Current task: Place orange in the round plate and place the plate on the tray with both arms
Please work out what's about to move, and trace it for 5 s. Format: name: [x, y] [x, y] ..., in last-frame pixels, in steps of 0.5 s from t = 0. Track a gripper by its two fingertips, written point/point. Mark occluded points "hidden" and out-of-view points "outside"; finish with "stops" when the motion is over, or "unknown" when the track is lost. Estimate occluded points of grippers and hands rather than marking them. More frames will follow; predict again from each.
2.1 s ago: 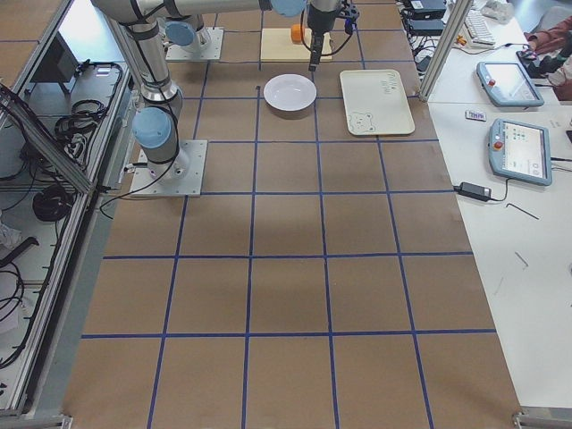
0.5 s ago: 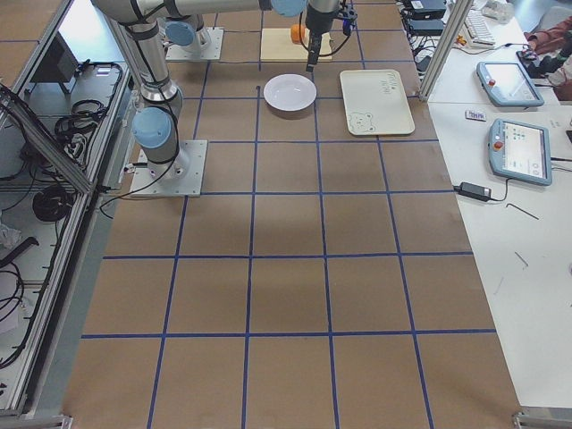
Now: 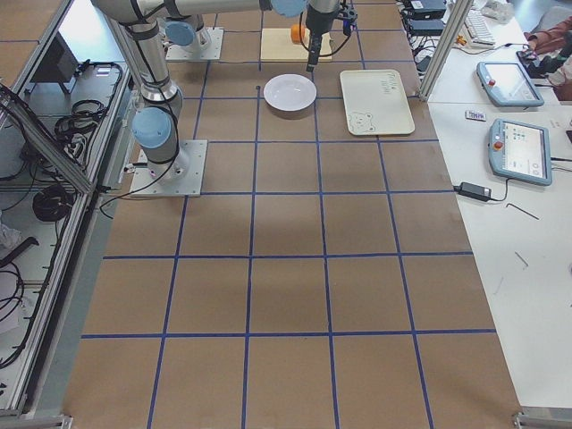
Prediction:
orange: [299, 33] [299, 33] [299, 33] [299, 33] [299, 33] [299, 33] [301, 36] [296, 56] [291, 76] [289, 84] [286, 92]
left gripper: outside outside outside outside outside [298, 35]/[300, 29] [299, 38]/[302, 31] [295, 58]/[298, 51] [291, 77]/[294, 70] outside outside

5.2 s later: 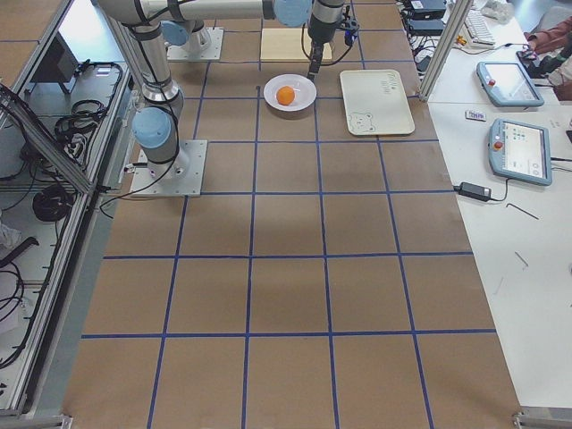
orange: [285, 95] hidden hidden hidden hidden hidden hidden hidden [296, 88] hidden hidden
white round plate: [290, 92] [290, 92] [290, 92] [290, 92] [290, 92] [290, 92] [292, 91] [295, 89] [298, 87] [311, 79] [332, 76]
right gripper: [311, 80]/[312, 73] [314, 94]/[314, 88] [316, 109]/[316, 102] [319, 123]/[318, 117] [314, 118]/[313, 112] [309, 112]/[308, 107] [309, 109]/[308, 104] [312, 107]/[311, 103] [314, 105]/[313, 102] [322, 98]/[321, 94] [346, 98]/[345, 95]

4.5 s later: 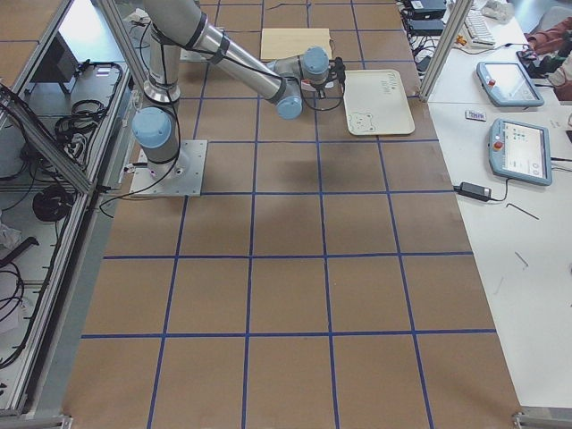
orange: hidden hidden [362, 63] [366, 69] [372, 78] [375, 83] hidden hidden hidden hidden [372, 86]
white round plate: [312, 79] [333, 76] [353, 74] [363, 79] [370, 86] [374, 92] stops
right gripper: [323, 97]/[322, 94] [347, 98]/[346, 95] [372, 99]/[371, 95] [380, 103]/[379, 99] [385, 107]/[384, 103] [389, 111]/[388, 107] [393, 112]/[392, 108] [397, 114]/[395, 108] [391, 112]/[389, 106] [364, 102]/[364, 96] [339, 92]/[340, 86]

